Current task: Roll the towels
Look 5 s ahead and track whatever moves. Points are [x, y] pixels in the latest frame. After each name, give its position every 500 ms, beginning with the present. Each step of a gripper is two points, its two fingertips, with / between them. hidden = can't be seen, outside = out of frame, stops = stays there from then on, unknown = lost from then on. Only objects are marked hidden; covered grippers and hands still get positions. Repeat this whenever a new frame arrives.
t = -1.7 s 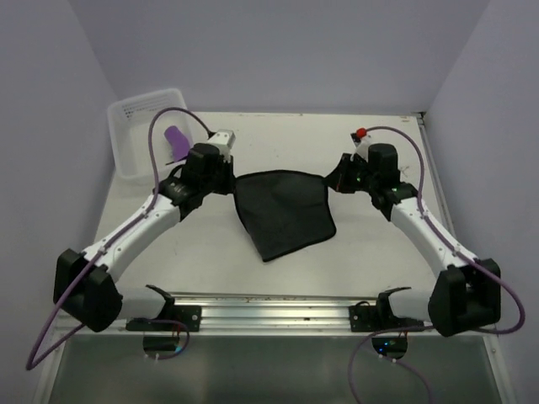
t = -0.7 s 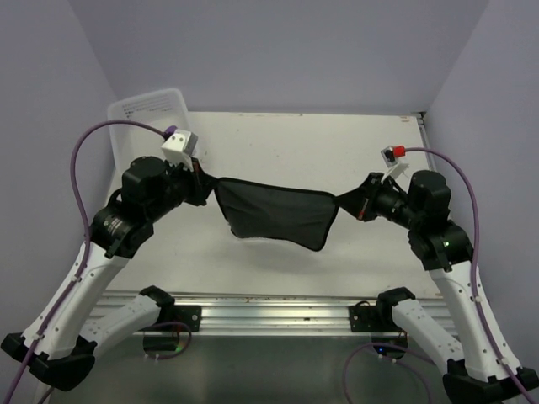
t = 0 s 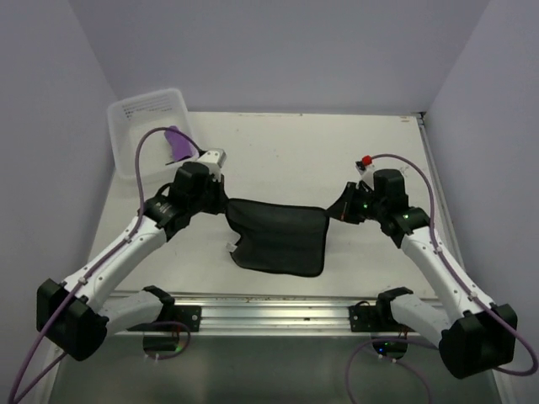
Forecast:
blue and dark grey towel: [279, 237] [281, 231] [283, 226] [285, 224] [284, 231] [283, 236] stops
robot's left gripper: [228, 199]/[228, 199] [242, 185]/[242, 185] [250, 173]/[250, 173] [244, 184]/[244, 184] [239, 199]/[239, 199] [237, 209]/[237, 209] [236, 216]/[236, 216] [236, 222]/[236, 222] [231, 221]/[234, 222] [227, 214]/[230, 214] [239, 213]/[240, 213]
robot's right gripper: [326, 212]/[326, 212] [330, 196]/[330, 196] [335, 191]/[335, 191] [337, 196]/[337, 196] [334, 212]/[334, 212] [333, 225]/[333, 225] [332, 236]/[332, 236] [331, 242]/[331, 242] [328, 246]/[329, 246] [321, 243]/[327, 243] [330, 242]/[337, 243]

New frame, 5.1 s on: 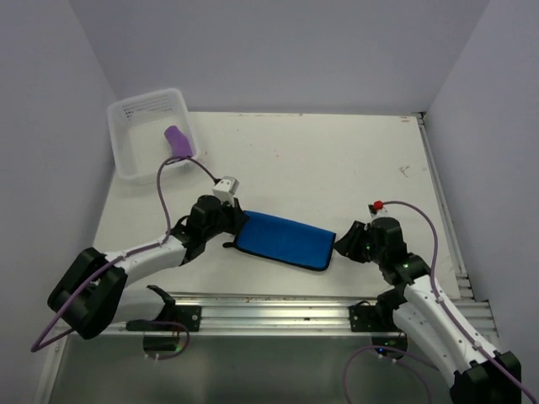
blue and dark grey towel: [283, 240] [283, 240] [283, 240] [282, 241] [293, 242] [309, 244] [305, 240] [295, 239] [291, 238] [287, 238] [284, 237]
robot's left gripper: [248, 216]/[248, 217] [253, 228]/[253, 228] [253, 228]/[253, 228] [253, 228]/[253, 228] [254, 221]/[254, 221] [256, 226]/[256, 226] stops
robot's right gripper: [334, 245]/[340, 247] [333, 249]/[340, 253] [327, 245]/[333, 249] [326, 246]/[326, 247] [337, 243]/[337, 243] [354, 240]/[354, 240] [339, 228]/[339, 228] [309, 222]/[309, 222] [276, 218]/[276, 218] [267, 226]/[270, 226] [258, 219]/[269, 220]

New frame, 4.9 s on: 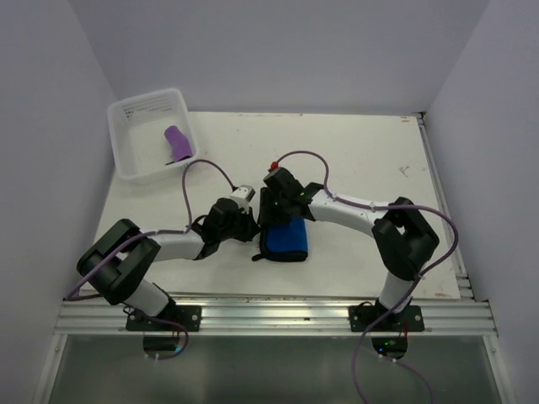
blue and dark grey towel: [284, 237] [284, 237] [284, 237] [283, 236] [285, 232] [286, 235] [285, 238] [278, 241] [273, 245] stops
robot's left gripper: [259, 229]/[259, 229] [248, 224]/[248, 224] [277, 214]/[277, 214] [275, 227]/[275, 227] [273, 230]/[273, 230] [272, 228]/[272, 228] [260, 230]/[260, 230] [244, 234]/[244, 234] [240, 219]/[240, 219] [249, 225]/[249, 225] [252, 243]/[252, 243]
robot's right gripper: [259, 222]/[270, 222] [282, 212]/[287, 212] [303, 228]/[313, 232] [293, 230]/[300, 233] [301, 226]/[301, 226] [304, 228]/[305, 227] [300, 230]/[300, 229] [292, 236]/[292, 235] [285, 239]/[285, 238] [283, 230]/[284, 230] [273, 231]/[273, 231]

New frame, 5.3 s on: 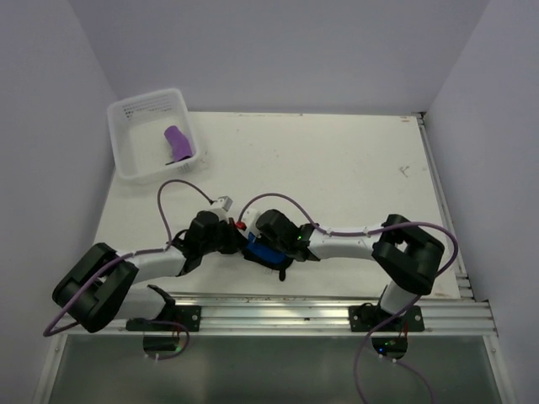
robot's left gripper: [248, 241]/[248, 241] [240, 226]/[240, 226] [256, 213]/[256, 213] [266, 228]/[266, 228] [261, 233]/[261, 233] stops
robot's right gripper: [271, 236]/[272, 235] [273, 235]/[273, 235] [272, 235]/[272, 234] [272, 235]/[272, 235] [271, 237]/[273, 234] [273, 241]/[284, 228] [294, 222]/[301, 221] [284, 225]/[291, 226] [284, 231]/[291, 233] [284, 235]/[290, 236] [283, 239]/[289, 239]

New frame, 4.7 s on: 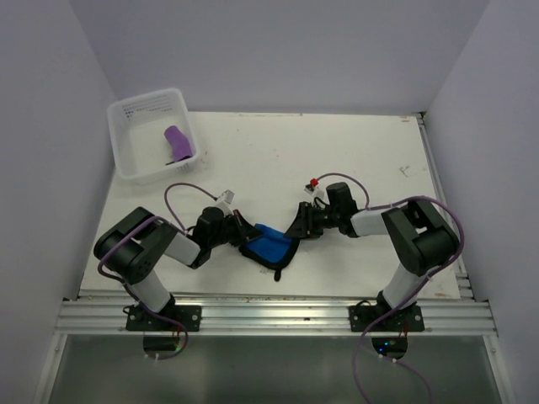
blue and dark grey towel: [270, 247] [267, 247] [266, 247] [265, 252] [264, 252] [260, 254] stops
robot's left gripper: [261, 232]/[261, 232] [261, 232]/[261, 232] [260, 232]/[260, 232] [260, 233]/[260, 233] [261, 235]/[261, 235] [258, 236]/[258, 236] [239, 229]/[242, 228] [239, 218]/[244, 217] [258, 227]/[259, 227] [259, 243]/[259, 243] [261, 241]/[261, 241]
robot's right gripper: [285, 237]/[291, 237] [278, 244]/[284, 243] [283, 246]/[284, 245] [279, 253]/[280, 252] [275, 260]/[276, 258] [269, 265]/[270, 263] [271, 267]/[272, 265] stops

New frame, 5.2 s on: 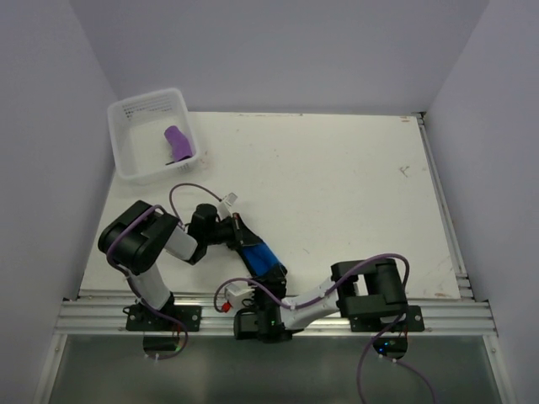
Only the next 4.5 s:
blue and dark grey towel: [262, 258] [262, 255] [262, 254] [261, 254] [260, 253] [260, 254] [261, 255] [260, 258] [257, 268] [259, 257]
robot's left gripper: [261, 240]/[261, 240] [261, 236]/[261, 236] [260, 235]/[260, 235] [257, 233]/[257, 233] [256, 233]/[256, 233] [255, 233]/[255, 233] [254, 233]/[254, 233] [242, 214]/[244, 214] stops
robot's right gripper: [273, 273]/[275, 264] [268, 281]/[275, 267] [284, 249]/[297, 244] [274, 241]/[281, 246] [266, 241]/[270, 247] [262, 247]/[266, 251] [263, 250]/[264, 250] [270, 255]/[272, 254] [260, 267]/[262, 265] [262, 261]/[264, 260]

